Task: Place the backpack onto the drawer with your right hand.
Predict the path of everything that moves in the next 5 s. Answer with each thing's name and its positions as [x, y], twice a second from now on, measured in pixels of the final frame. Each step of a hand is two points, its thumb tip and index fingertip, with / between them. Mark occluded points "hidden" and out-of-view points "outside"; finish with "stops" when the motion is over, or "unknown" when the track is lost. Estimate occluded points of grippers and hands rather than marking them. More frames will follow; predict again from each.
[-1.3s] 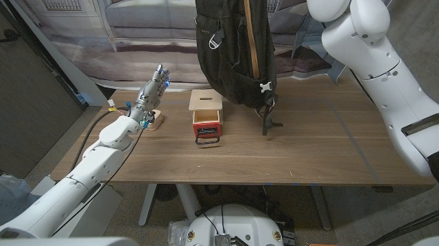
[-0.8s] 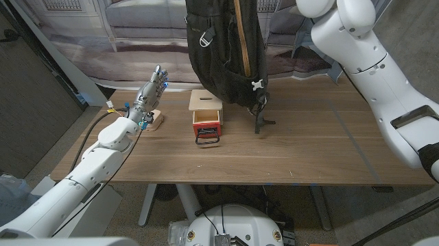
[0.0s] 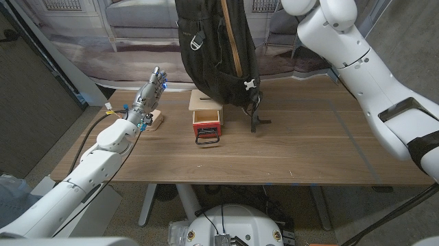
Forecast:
black backpack: [217, 40] [211, 45] [214, 54] [216, 61] [218, 69] [214, 77] [211, 83] [211, 86] [211, 87] [206, 91] [201, 95]
left robot hand: [157, 68]/[163, 72] [157, 68]/[164, 73] [159, 68]/[165, 73] [162, 68]/[167, 73] [164, 67]/[170, 72] [165, 67]/[171, 72] stops
right robot hand: outside outside outside outside [228, 16]/[219, 17] [225, 30]/[216, 30] [218, 43]/[209, 43] [212, 47]/[205, 44] [206, 49]/[203, 42] [205, 46]/[204, 35] [205, 41]/[205, 26]

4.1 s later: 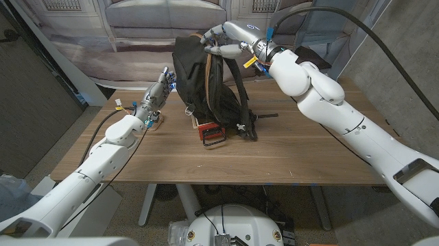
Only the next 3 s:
black backpack: [211, 87] [205, 92] [200, 96] [197, 99] stops
right robot hand: [205, 49]/[202, 42] [205, 45]/[204, 33] [205, 40]/[206, 24] [208, 30]/[211, 12] [214, 15]/[218, 1] [213, 6]/[218, 0] [211, 3]/[216, 0]

